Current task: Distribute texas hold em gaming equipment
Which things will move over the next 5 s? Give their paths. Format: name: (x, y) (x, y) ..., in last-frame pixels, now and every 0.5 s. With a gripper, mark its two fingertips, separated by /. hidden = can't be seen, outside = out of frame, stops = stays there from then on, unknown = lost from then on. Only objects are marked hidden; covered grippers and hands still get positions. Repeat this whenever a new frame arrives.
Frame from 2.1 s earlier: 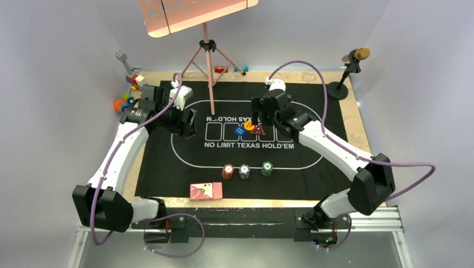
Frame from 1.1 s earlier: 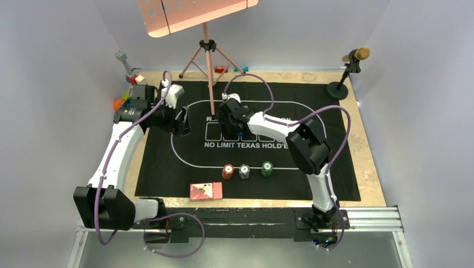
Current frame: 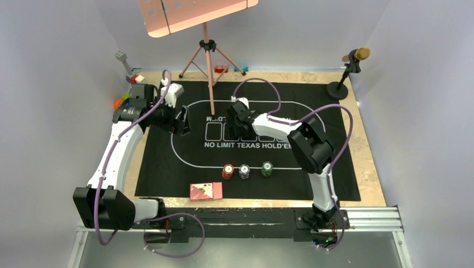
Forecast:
blue round blind button: hidden (236, 134) (216, 141) (192, 151) (190, 152) (190, 152) (190, 152) (190, 152) hidden hidden hidden
yellow round blind button: hidden hidden hidden (250, 126) (250, 126) hidden hidden hidden hidden hidden (255, 105)
red and black triangular marker: hidden hidden hidden (260, 130) (260, 130) hidden (260, 130) (260, 130) (260, 130) (267, 136) (277, 143)
robot's left gripper: (173, 122)/(190, 130) (172, 122)/(190, 129) (170, 122)/(188, 129) (159, 121)/(179, 126) (172, 133)/(189, 142) (183, 142)/(197, 153) (188, 142)/(200, 154) (186, 140)/(198, 153) stops
robot's right gripper: (233, 135)/(249, 132) (230, 130)/(241, 129) (210, 140)/(218, 137) (185, 148)/(193, 145) (217, 121)/(229, 118) (233, 134)/(240, 133) (247, 128)/(253, 127) (250, 116)/(255, 116) (254, 111)/(263, 111) (250, 123)/(265, 122) (263, 136)/(274, 135)

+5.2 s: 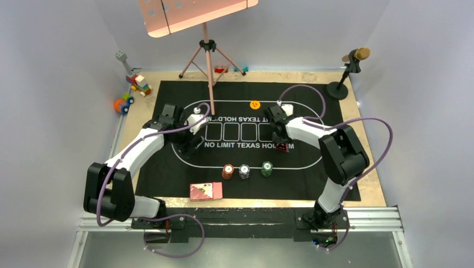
red and black triangular marker: (282, 147) (290, 152) hidden hidden (298, 153) (297, 153) (297, 153) (297, 153) hidden hidden (297, 153)
robot's left gripper: (182, 138)/(194, 153) (181, 138)/(194, 153) (184, 134)/(196, 148) (187, 135)/(197, 150) (187, 136)/(196, 152) (183, 136)/(192, 153) (180, 132)/(190, 148) (174, 121)/(189, 136) (169, 127)/(188, 137) (171, 133)/(188, 143) (171, 134)/(189, 144)
robot's right gripper: (280, 140)/(287, 141) (286, 142)/(299, 143) (271, 148)/(282, 149) (280, 150)/(290, 152) (283, 150)/(293, 152) (267, 140)/(277, 141) (263, 138)/(274, 138) (232, 144)/(247, 136) (215, 168)/(228, 155) (219, 173)/(230, 161) (222, 172)/(230, 164)

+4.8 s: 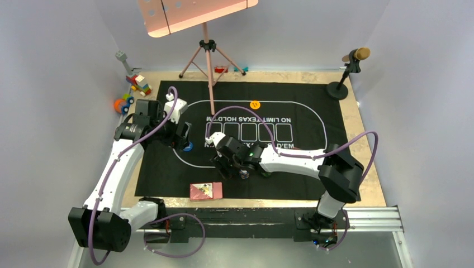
robot's left gripper: (171, 134)/(189, 143) (171, 134)/(189, 144) (172, 135)/(189, 145) (172, 135)/(189, 146) (172, 135)/(189, 146) (172, 135)/(189, 146) (172, 135)/(189, 146) (171, 135)/(189, 146) (162, 132)/(181, 139) stops
robot's right gripper: (221, 173)/(231, 163) (224, 173)/(231, 166) (223, 173)/(232, 164) (223, 171)/(230, 163) (224, 172)/(232, 163) (224, 172)/(232, 164) (225, 171)/(231, 165) (215, 163)/(220, 156) (198, 153)/(203, 147) (192, 145)/(198, 140) (192, 146)/(199, 141)

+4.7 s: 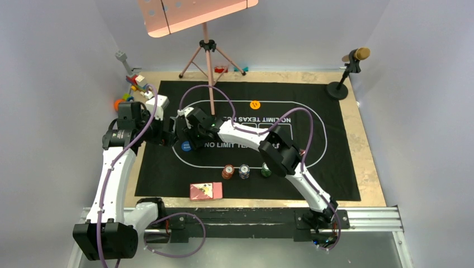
small stack of red poker chips: (228, 171) (228, 171) (228, 171) (228, 171) (228, 171) (228, 171) hidden hidden hidden hidden (256, 115)
robot's right gripper: (192, 146)/(198, 141) (192, 147)/(202, 139) (197, 142)/(211, 129) (218, 169)/(231, 154) (222, 174)/(233, 161) (223, 174)/(232, 163) (223, 175)/(232, 165) (224, 175)/(231, 167) (225, 173)/(231, 166) (223, 153)/(230, 147) (252, 112)/(260, 111)

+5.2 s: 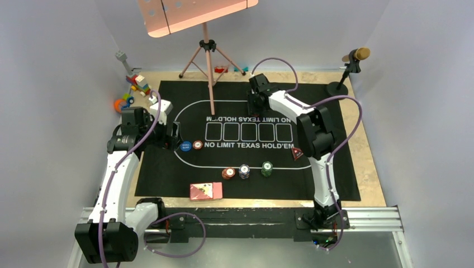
small stack of red poker chips: (230, 172) (230, 172) (230, 172) (230, 172) (230, 172) (230, 172) (230, 172) (231, 171) (230, 163) (268, 152) (286, 152)
robot's right gripper: (251, 114)/(259, 113) (249, 114)/(258, 113) (248, 114)/(262, 112) (225, 146)/(242, 137) (221, 171)/(235, 158) (222, 176)/(235, 164) (223, 176)/(232, 166) (225, 174)/(230, 168) (222, 164)/(228, 158) (266, 137)/(274, 135) (281, 153)/(290, 154)

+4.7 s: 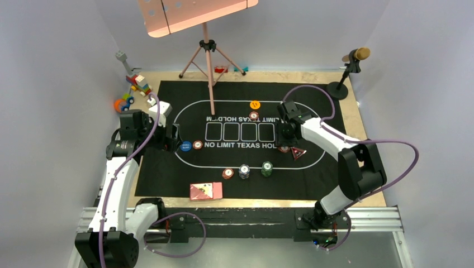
small stack of red poker chips: (284, 148) (287, 155) (290, 158) (289, 163) (286, 169) stops
robot's right gripper: (278, 146)/(287, 146) (282, 155)/(291, 156) (286, 156)/(294, 158) (285, 154)/(297, 157) (284, 145)/(298, 149) (243, 151)/(259, 146) (232, 171)/(247, 162) (236, 172)/(248, 164) (238, 171)/(246, 166) (239, 170)/(247, 166) (220, 152)/(228, 148)

